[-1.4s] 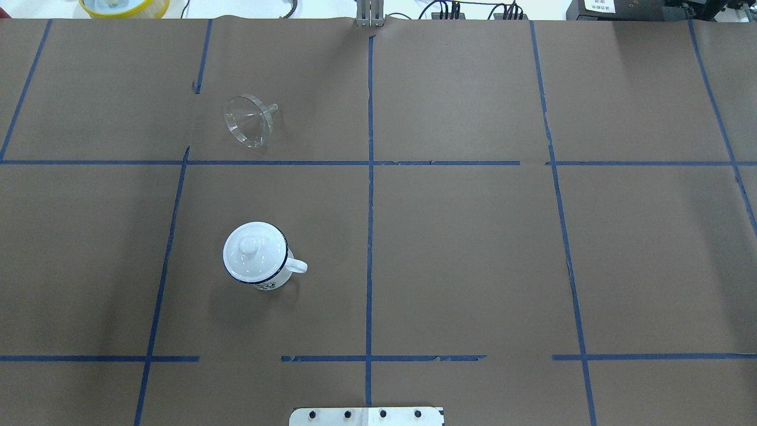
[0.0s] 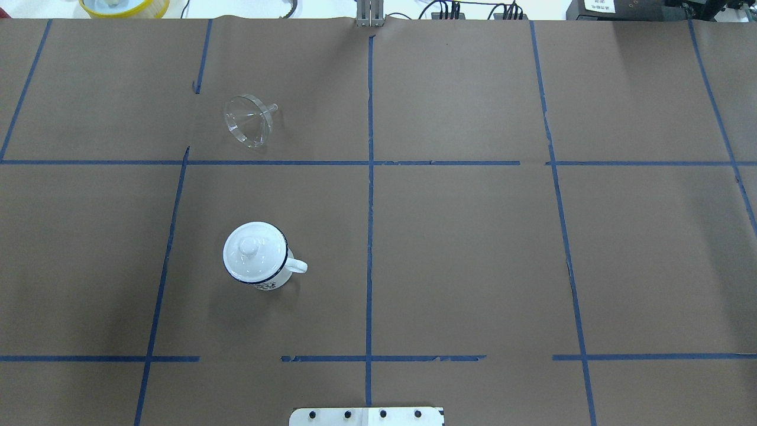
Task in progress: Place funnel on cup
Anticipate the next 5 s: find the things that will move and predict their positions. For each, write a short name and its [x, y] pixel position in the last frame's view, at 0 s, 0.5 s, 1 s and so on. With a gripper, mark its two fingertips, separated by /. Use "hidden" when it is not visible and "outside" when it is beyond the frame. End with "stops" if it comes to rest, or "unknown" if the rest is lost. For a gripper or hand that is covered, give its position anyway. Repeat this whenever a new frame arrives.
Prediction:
white round lid: [254, 251] [254, 251] [254, 251] [254, 251] [254, 251] [254, 251] [253, 252] [230, 222] [204, 219] [182, 244] [190, 275]
robot's left gripper: outside outside/[7, 159] [117, 198]/[168, 182] [209, 241]/[259, 228] [225, 254]/[266, 244] [230, 254]/[263, 245] [239, 252]/[259, 247] [222, 219]/[242, 213] [166, 218]/[187, 212] [167, 254]/[185, 248] [176, 275]/[194, 270]

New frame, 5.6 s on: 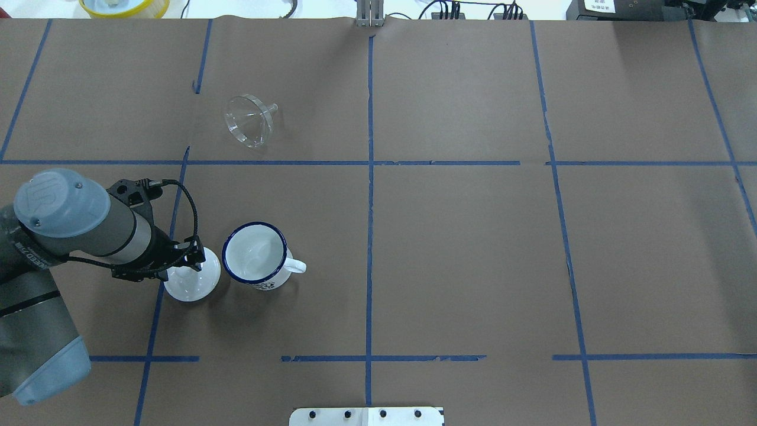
robot's left gripper: [171, 275]/[196, 268] [140, 253]/[188, 235] [161, 174]/[195, 143] [209, 118]/[223, 77] [227, 112]/[238, 71] [238, 110]/[248, 74] [247, 102]/[252, 81] [251, 102]/[255, 88] [257, 89]/[258, 87] [262, 82]/[263, 81] [244, 119]/[245, 117]

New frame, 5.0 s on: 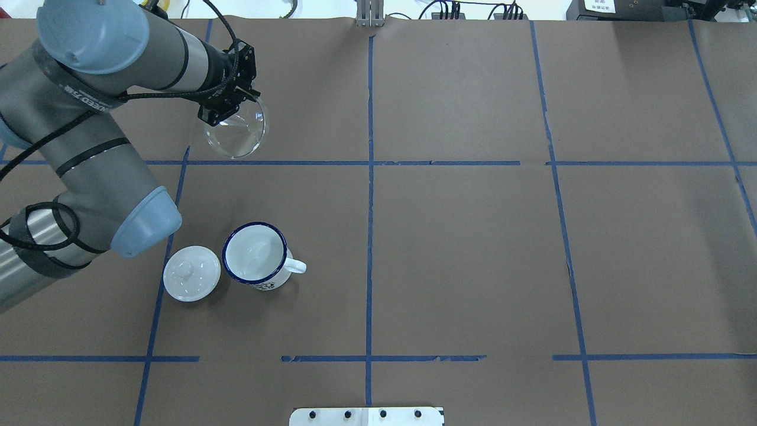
clear funnel: [235, 125] [240, 169] [245, 213] [250, 251] stops
robot's left gripper: [244, 119]/[245, 117] [254, 192]/[255, 190] [263, 221]/[264, 219] [269, 231]/[270, 230] [272, 238]/[274, 236] [274, 237]/[276, 236] [275, 237]/[277, 236] [276, 237]/[279, 235] [245, 223]/[286, 200] [134, 154]/[190, 143] outside

